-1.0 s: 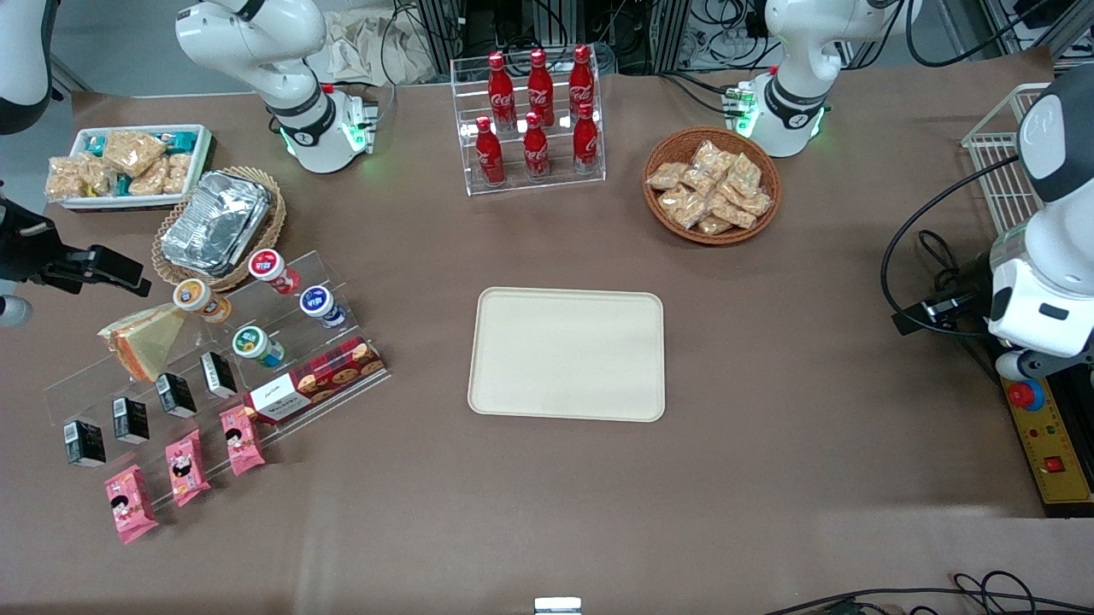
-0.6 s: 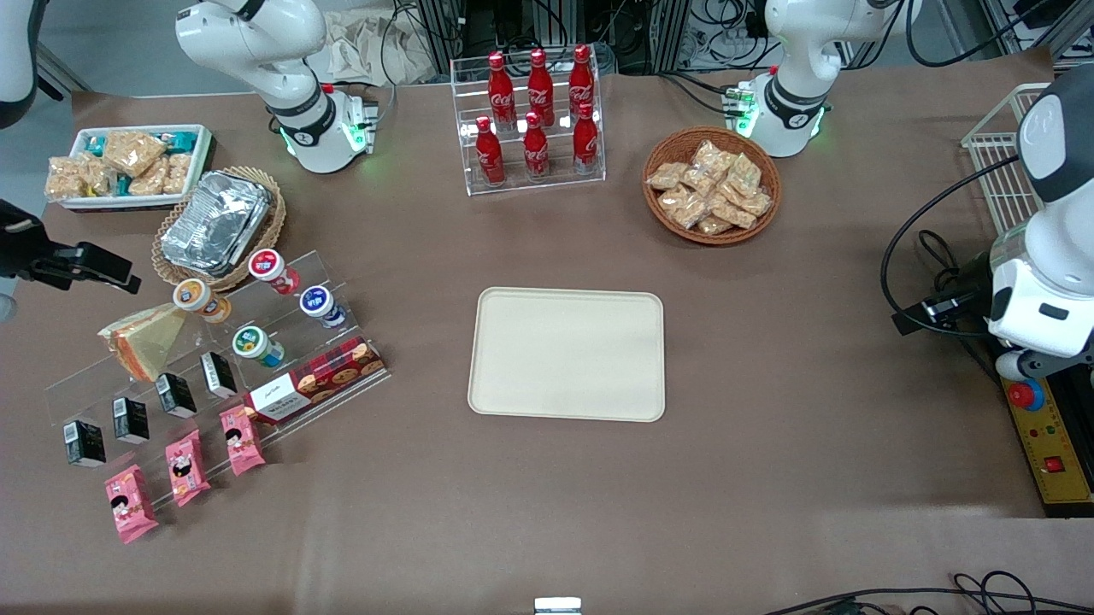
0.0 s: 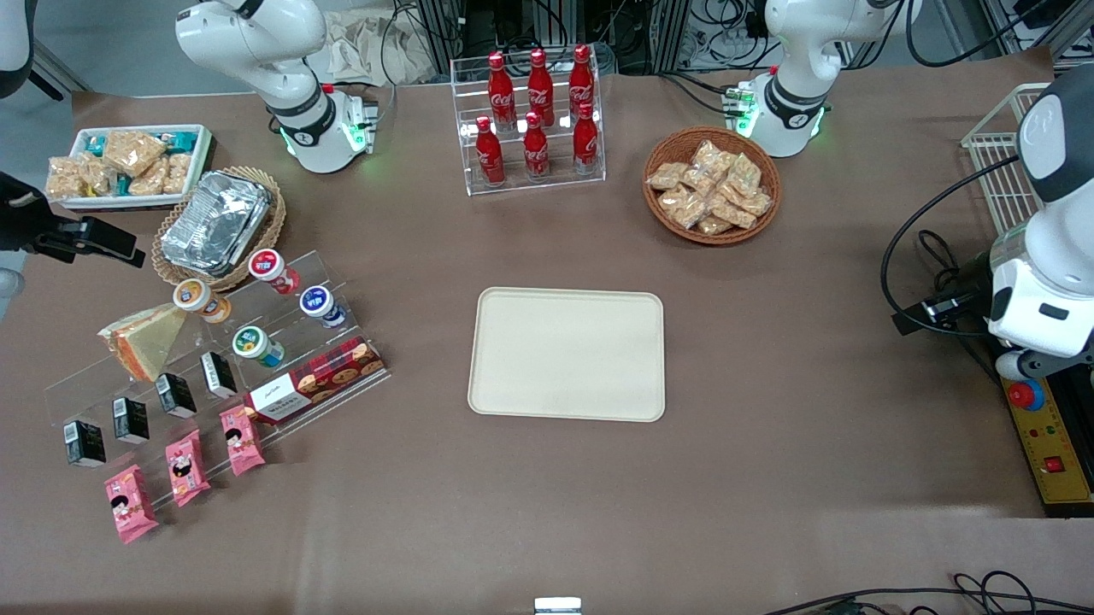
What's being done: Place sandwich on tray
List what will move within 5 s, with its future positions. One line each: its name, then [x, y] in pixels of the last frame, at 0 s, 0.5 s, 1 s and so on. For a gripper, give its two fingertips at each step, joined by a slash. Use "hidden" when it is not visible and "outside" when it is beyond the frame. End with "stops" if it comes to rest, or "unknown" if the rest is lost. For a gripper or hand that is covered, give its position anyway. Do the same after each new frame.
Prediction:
wrapped triangular sandwich: [144, 340] [144, 340] [144, 340] [144, 340] [144, 340] [144, 340] [144, 340] [143, 340] [133, 343] [109, 355] [209, 374]
gripper: [78, 257]/[140, 261] [42, 265]/[104, 278] [22, 265]/[80, 282] [19, 270]/[74, 290] [66, 298]/[115, 315] [107, 313]/[153, 326] [112, 317]/[157, 329] [126, 322]/[154, 329] [127, 328]/[141, 332] [84, 339]/[103, 337] [188, 354]/[208, 347]

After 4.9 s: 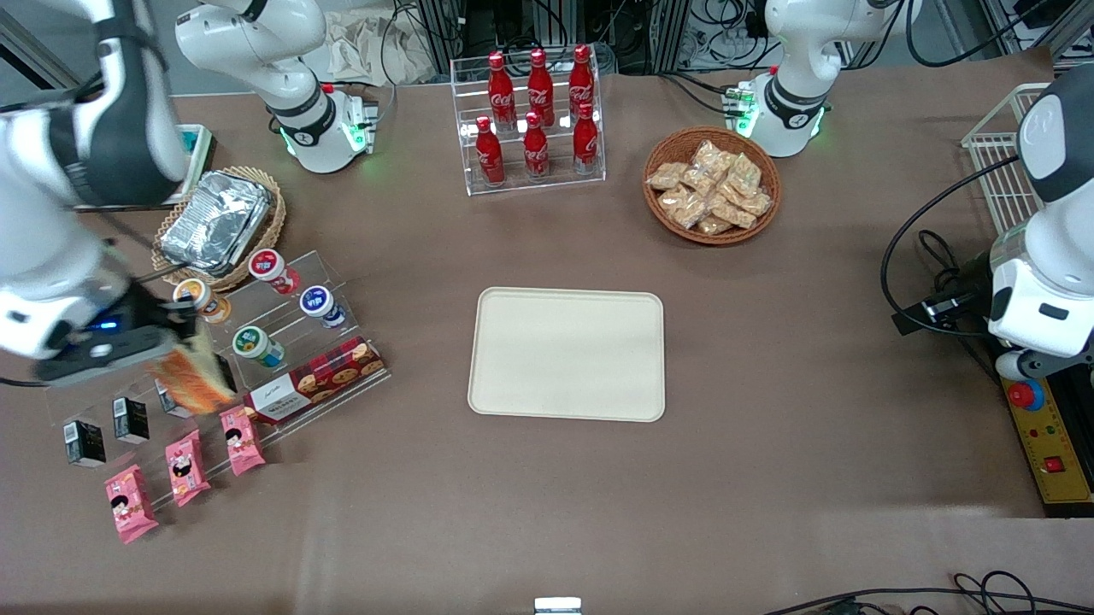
wrapped triangular sandwich: [191, 376] [350, 363] [464, 379] [526, 398] [556, 388] stops
gripper: [170, 354]/[190, 348] [322, 347]/[336, 336] [451, 380]/[459, 367] [512, 409]/[515, 396] [547, 388]/[549, 375] [547, 387]/[549, 374] [545, 395]/[549, 365] [540, 396]/[548, 351] [409, 386]/[435, 334] [214, 363]/[266, 322] [83, 307]/[153, 292]

